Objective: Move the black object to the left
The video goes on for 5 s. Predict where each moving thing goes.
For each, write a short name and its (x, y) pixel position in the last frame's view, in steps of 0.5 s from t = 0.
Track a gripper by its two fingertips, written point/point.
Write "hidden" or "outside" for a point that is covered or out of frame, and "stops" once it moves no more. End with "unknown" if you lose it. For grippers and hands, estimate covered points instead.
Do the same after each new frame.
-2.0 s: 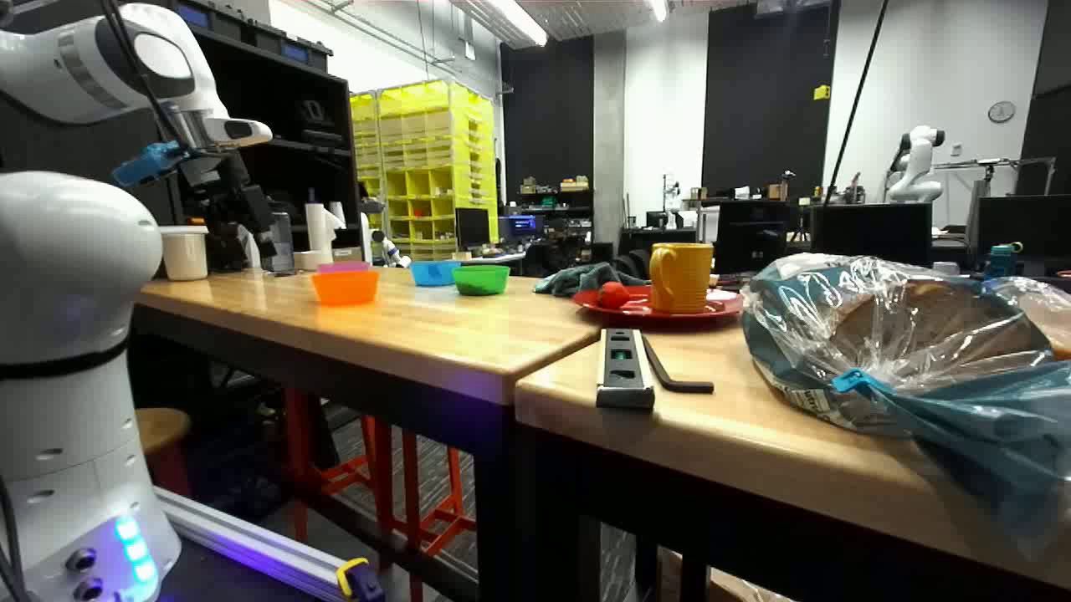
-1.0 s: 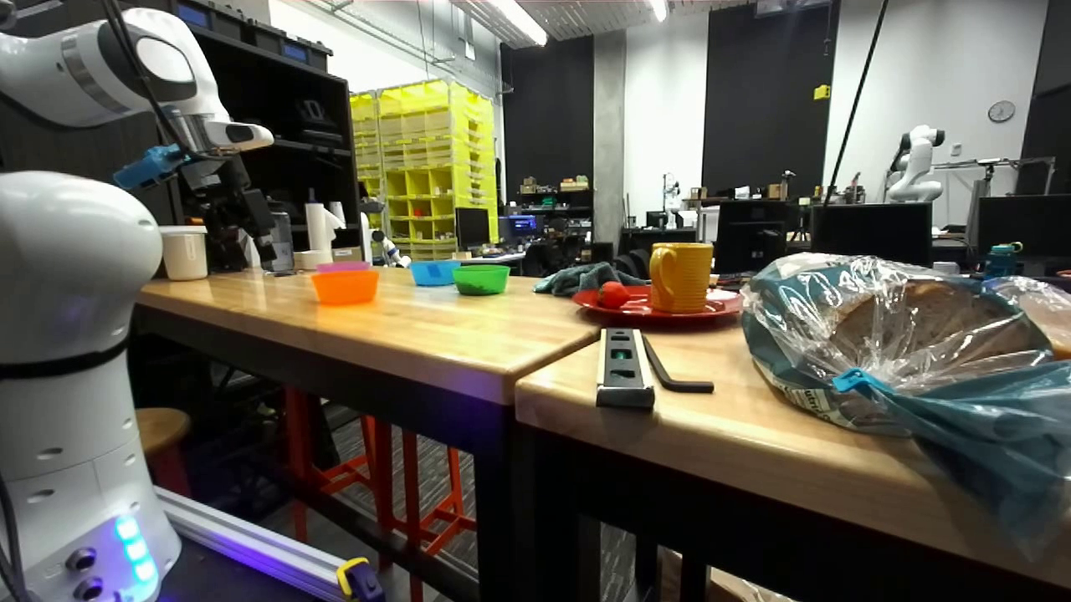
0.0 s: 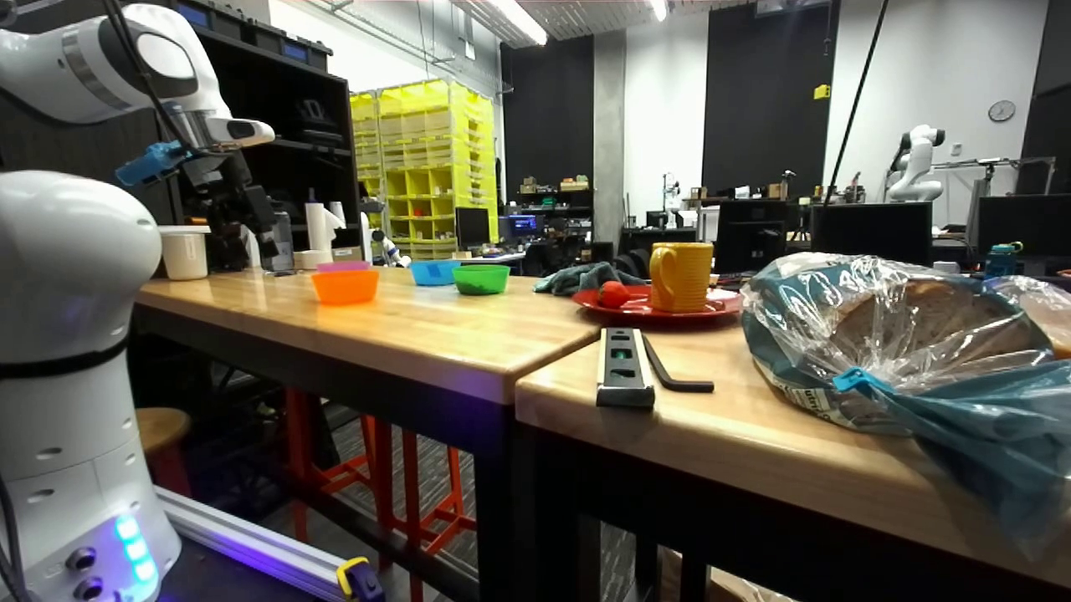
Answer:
gripper: (273, 259)/(246, 263) (301, 251)/(276, 255) (338, 242)/(315, 246) (376, 234)/(350, 237) (412, 227)/(381, 231) (445, 211)/(408, 217) (448, 211)/(411, 217) (447, 213)/(410, 219) (471, 220)/(426, 222) (520, 220)/(462, 221) (571, 246)/(496, 246)

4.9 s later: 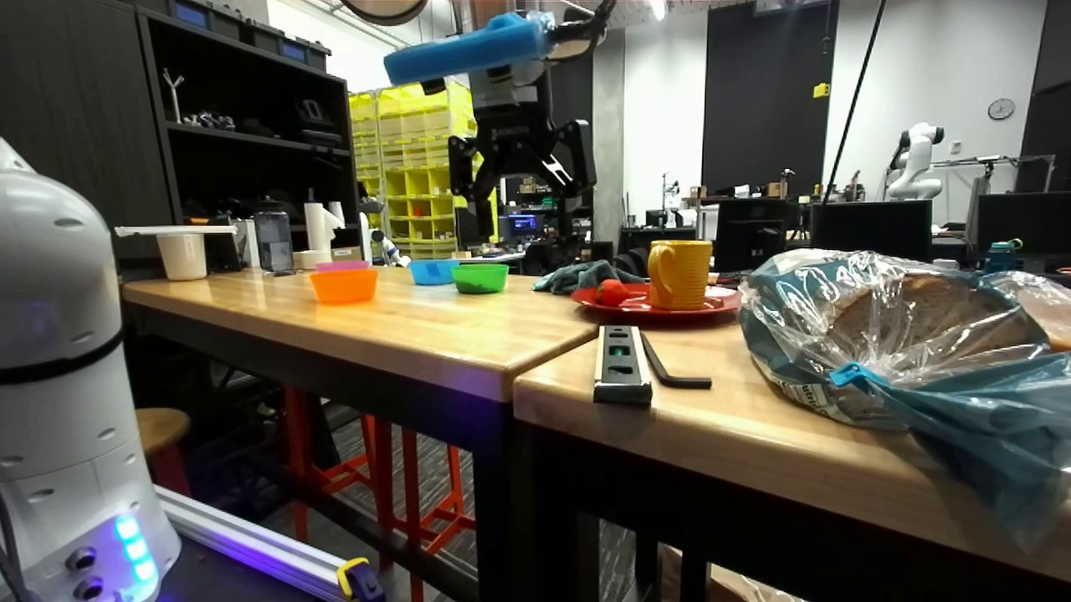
black and silver spirit level: (624, 366) (624, 366) (624, 366) (625, 366) (626, 365) (629, 358) (638, 326) (643, 302) (637, 308) (633, 329) (625, 350)
black hex key: (668, 371) (668, 371) (668, 371) (668, 371) (668, 370) (669, 363) (677, 328) (681, 302) (675, 306) (671, 332) (664, 354)
gripper: (565, 241)/(492, 241) (618, 273)/(531, 275) (651, 301)/(564, 308) (660, 326)/(574, 333) (654, 341)/(577, 347) (645, 351)/(601, 354) (665, 327)/(620, 333) (659, 286)/(613, 292) (656, 294)/(610, 299) (656, 316)/(611, 319) (651, 343)/(603, 344)

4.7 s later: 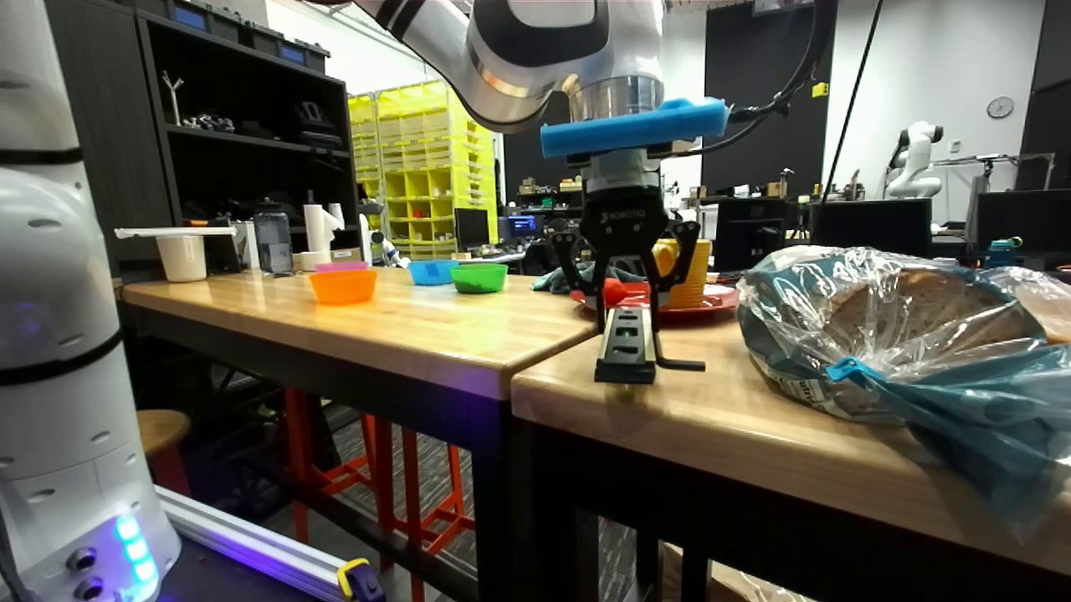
black and silver spirit level: (626, 346) (625, 353) (624, 359) (623, 365) (622, 365) (620, 362) (623, 348) (627, 325) (615, 332) (603, 337) (597, 338)
black hex key: (664, 351) (663, 357) (662, 363) (661, 368) (660, 368) (658, 366) (660, 352) (665, 325) (653, 331) (640, 336) (636, 338)
gripper: (653, 332)/(607, 334) (661, 339)/(594, 341) (659, 339)/(597, 341) (672, 334)/(584, 337) (665, 341)/(587, 342) (648, 350)/(604, 350) (652, 333)/(609, 334) (657, 309)/(614, 312) (646, 319)/(606, 319) (645, 324)/(610, 323) (638, 328)/(610, 325)

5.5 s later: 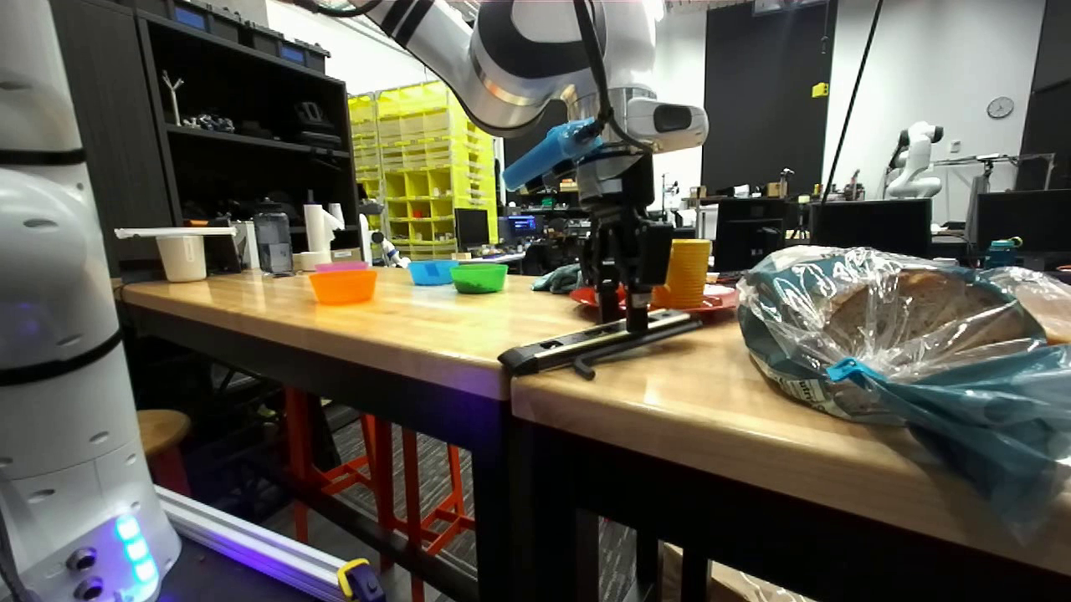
black and silver spirit level: (594, 341) (596, 348) (596, 348) (596, 348) (594, 347) (593, 343) (589, 324) (573, 288) (540, 258) (500, 242) (453, 247)
black hex key: (633, 344) (634, 353) (634, 353) (634, 353) (631, 352) (630, 348) (627, 329) (610, 291) (574, 261) (530, 244) (478, 248)
gripper: (637, 332)/(611, 329) (654, 315)/(608, 312) (644, 319)/(599, 311) (643, 340)/(597, 327) (638, 358)/(595, 343) (632, 355)/(604, 345) (634, 339)/(606, 331) (610, 297)/(584, 290) (582, 259)/(556, 254) (537, 247)/(513, 243) (488, 249)/(466, 246)

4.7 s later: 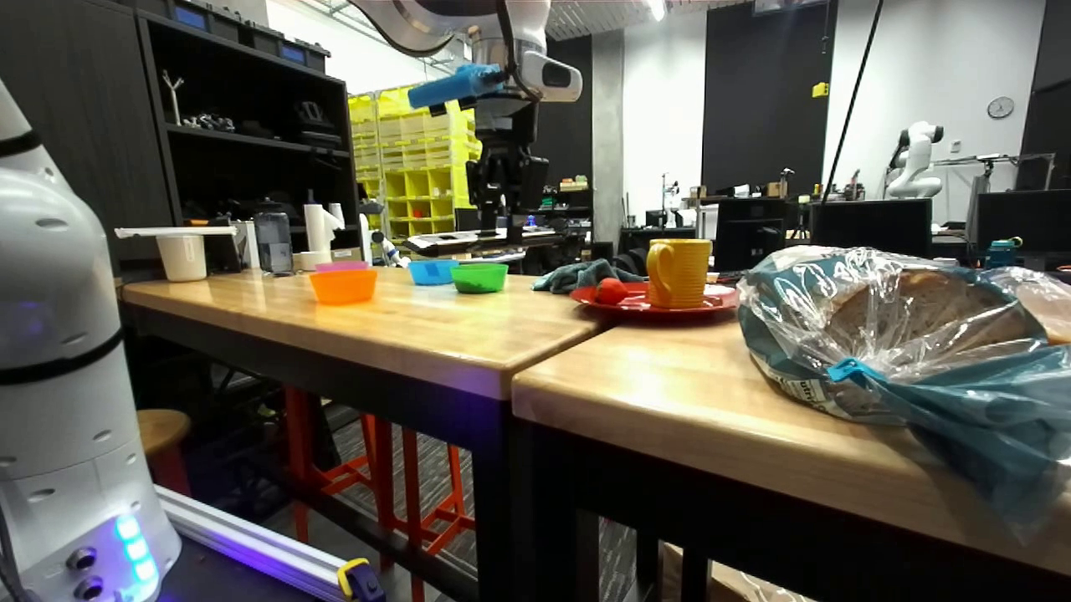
black and silver spirit level: (479, 242) (430, 250) (386, 257) (356, 260) (328, 263) (313, 266) (307, 263) (290, 261) (274, 267) (276, 277) (274, 281)
black hex key: (505, 244) (454, 252) (409, 259) (376, 262) (346, 264) (330, 266) (322, 263) (305, 263) (288, 269) (287, 279) (286, 282)
gripper: (514, 248)/(491, 244) (462, 253)/(440, 250) (417, 263)/(394, 262) (387, 261)/(362, 262) (355, 262)/(329, 264) (339, 265)/(314, 267) (332, 262)/(308, 263) (315, 260)/(291, 261) (294, 267)/(272, 267) (298, 274)/(279, 274) (296, 278)/(280, 278)

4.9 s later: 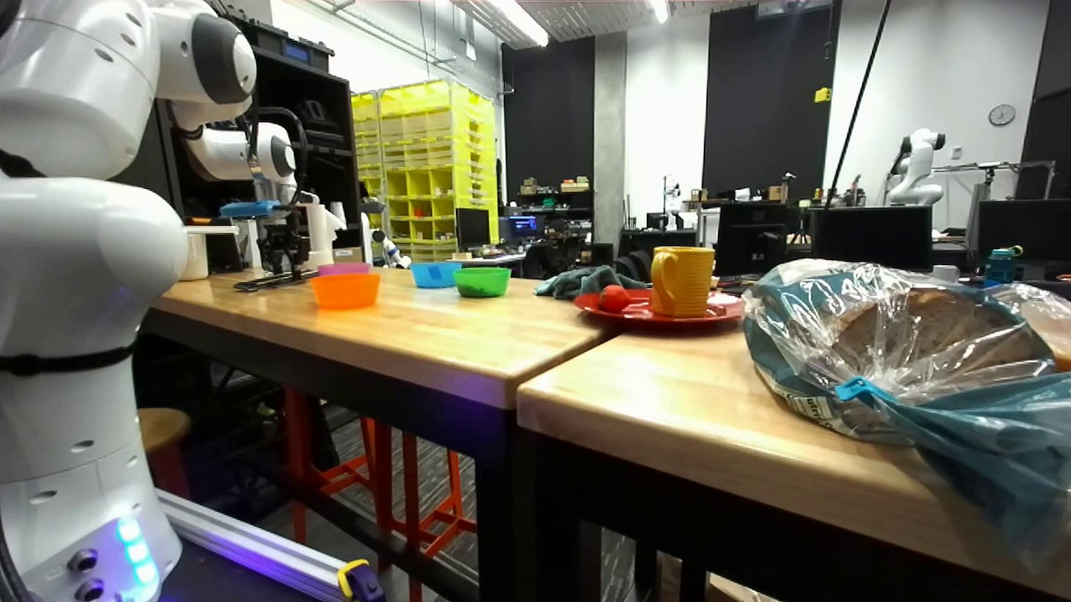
gripper: (297, 277)/(280, 277) (293, 276)/(280, 275) (292, 271)/(282, 271) (297, 264)/(283, 263) (302, 269)/(291, 269) (293, 271)/(290, 271) (286, 272)/(286, 272) (287, 260)/(279, 261) (298, 248)/(273, 249) (316, 233)/(282, 237) (330, 223)/(294, 227)

